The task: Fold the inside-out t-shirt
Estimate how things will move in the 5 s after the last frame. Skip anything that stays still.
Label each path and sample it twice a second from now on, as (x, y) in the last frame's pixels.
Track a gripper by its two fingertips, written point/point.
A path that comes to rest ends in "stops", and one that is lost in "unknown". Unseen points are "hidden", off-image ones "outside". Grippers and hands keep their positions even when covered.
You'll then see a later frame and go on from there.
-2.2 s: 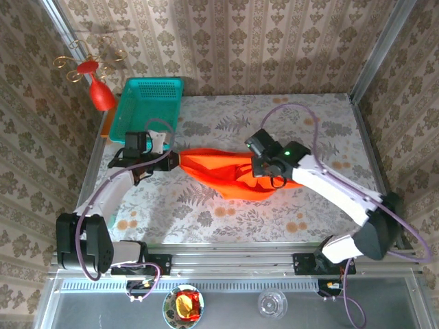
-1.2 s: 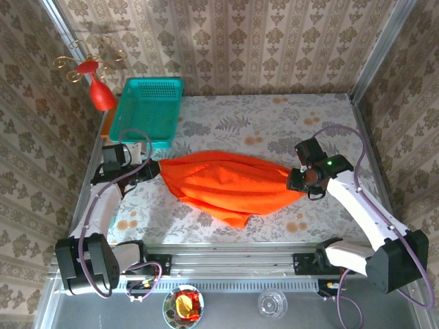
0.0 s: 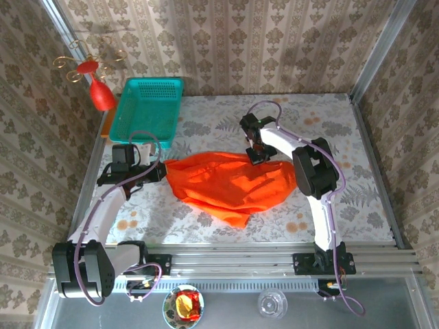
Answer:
orange t-shirt: (230, 185) (232, 184) (233, 183) (234, 182) (233, 182) (233, 182) (231, 175) (225, 140) (241, 142) (255, 170) (256, 177)
robot's left gripper: (166, 169)/(166, 169) (148, 133)/(148, 133) (142, 144)/(142, 144) (155, 156)/(155, 156) (155, 155)/(155, 155) (155, 154)/(155, 154) (154, 153)/(154, 153) (137, 121)/(137, 121) (156, 116)/(156, 116) (192, 152)/(194, 151) (195, 163)/(201, 162)
robot's right gripper: (263, 162)/(263, 162) (279, 104)/(279, 104) (280, 142)/(280, 142) (269, 160)/(278, 158) (237, 189)/(246, 185) (232, 202)/(240, 197) (238, 185)/(238, 185) (288, 96)/(288, 96) (331, 92)/(332, 92) (308, 144)/(308, 144) (305, 146)/(306, 146)

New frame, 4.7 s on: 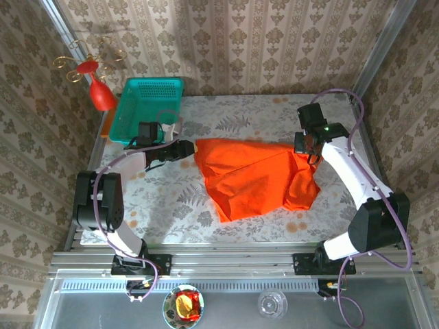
orange t-shirt: (256, 177) (256, 177) (257, 178) (257, 178) (257, 178) (255, 176) (248, 175) (244, 175) (244, 175) (244, 175) (244, 158)
robot's left gripper: (192, 151)/(197, 149) (198, 177)/(205, 176) (207, 175)/(212, 174) (203, 177)/(210, 176) (210, 178)/(213, 178) (209, 177)/(209, 177) (182, 156)/(183, 156) (184, 161)/(184, 161) (184, 161)/(184, 161) (184, 163)/(184, 163) (177, 152)/(177, 152)
robot's right gripper: (307, 146)/(308, 146) (304, 147)/(305, 147) (302, 147)/(302, 147) (301, 147)/(302, 147) (301, 148)/(301, 148) (301, 149)/(301, 149) (259, 187)/(267, 187) (279, 181)/(290, 184) (284, 179)/(291, 189) (282, 185)/(285, 191) (297, 161)/(297, 161)

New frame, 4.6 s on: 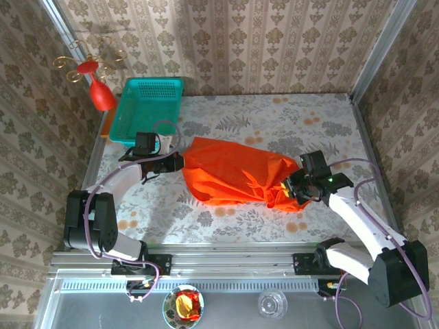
orange t-shirt: (244, 175) (244, 153) (245, 132) (257, 121) (277, 117) (273, 124) (274, 133) (276, 152) (268, 121) (277, 74) (261, 137)
robot's left gripper: (184, 162)/(184, 162) (170, 141)/(170, 141) (159, 113)/(159, 113) (151, 88)/(151, 88) (151, 77)/(152, 77) (160, 89)/(160, 89) (148, 99)/(148, 99) (150, 93)/(150, 93) (173, 61)/(173, 61) (172, 61)/(172, 61) (187, 170)/(187, 170)
robot's right gripper: (283, 186)/(285, 189) (308, 143)/(308, 144) (380, 69)/(380, 69) (389, 59)/(389, 59) (367, 85)/(367, 85) (396, 84)/(396, 84) (405, 94)/(405, 94) (422, 83)/(422, 83) (373, 49)/(373, 49) (372, 71)/(372, 71) (319, 194)/(319, 194)

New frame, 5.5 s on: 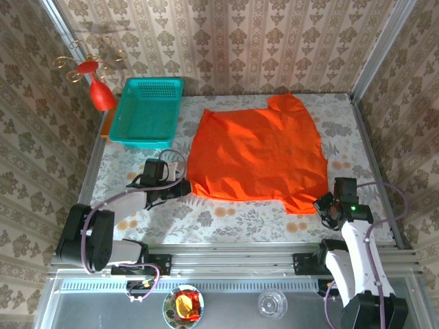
orange t-shirt: (262, 156) (262, 163) (261, 166) (260, 167) (259, 168) (260, 170) (260, 172) stops
robot's left gripper: (191, 187)/(192, 187) (182, 197)/(184, 197) (184, 183)/(189, 182) (198, 194)/(201, 194) (194, 212)/(196, 211) (196, 201)/(198, 201) (195, 213)/(198, 213) (193, 168)/(197, 168) (194, 125)/(199, 127) (205, 121)/(210, 125) (204, 124)/(209, 129)
robot's right gripper: (319, 207)/(320, 208) (322, 217)/(325, 221) (312, 199)/(320, 209) (283, 199)/(293, 208) (296, 210)/(307, 221) (284, 193)/(294, 203) (284, 198)/(295, 209) (283, 174)/(294, 183) (277, 153)/(289, 159) (272, 138)/(283, 143) (267, 132)/(277, 138)

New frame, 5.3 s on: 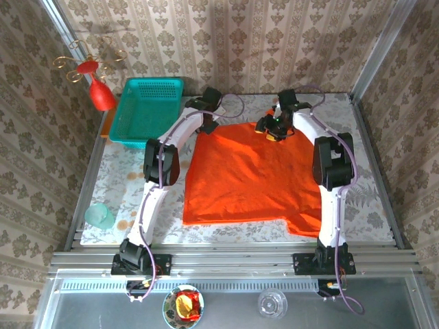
orange t-shirt: (261, 173) (260, 172) (257, 169) (254, 168) (253, 168) (254, 170) (256, 172) stops
robot's left gripper: (204, 125)/(205, 126) (201, 123)/(201, 123) (191, 111)/(192, 111) (193, 99)/(193, 98) (189, 96)/(195, 95) (200, 164)/(204, 164) (196, 196)/(200, 196) (193, 202)/(198, 202) (195, 209)/(196, 209) (199, 210)/(199, 210) (194, 210)/(196, 210)
robot's right gripper: (258, 131)/(267, 137) (253, 124)/(261, 131) (257, 123)/(264, 131) (258, 124)/(266, 131) (261, 122)/(269, 130) (278, 130)/(289, 138) (287, 163)/(299, 170) (267, 147)/(276, 153) (242, 122)/(250, 128) (250, 121)/(258, 127) (251, 120)/(259, 127)

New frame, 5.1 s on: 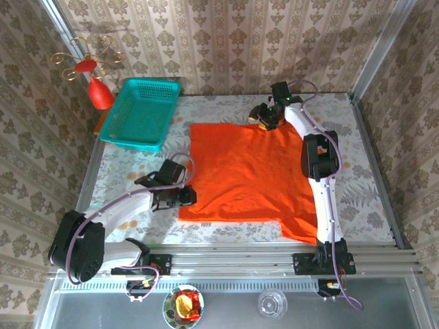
robot's left gripper: (192, 201)/(195, 200) (192, 147)/(197, 147) (194, 149)/(198, 148) (189, 150)/(193, 150) (199, 121)/(203, 121) (196, 128)/(199, 127) (197, 125)/(200, 125) (201, 113)/(206, 112) (191, 167)/(197, 168) (172, 208)/(178, 206) (177, 215)/(183, 213)
robot's right gripper: (251, 119)/(259, 125) (252, 120)/(261, 126) (270, 142)/(280, 149) (288, 158)/(297, 166) (279, 136)/(287, 144) (281, 125)/(288, 133) (292, 124)/(297, 133) (298, 119)/(305, 128) (303, 159)/(313, 167) (303, 183)/(313, 191) (305, 184)/(316, 192)

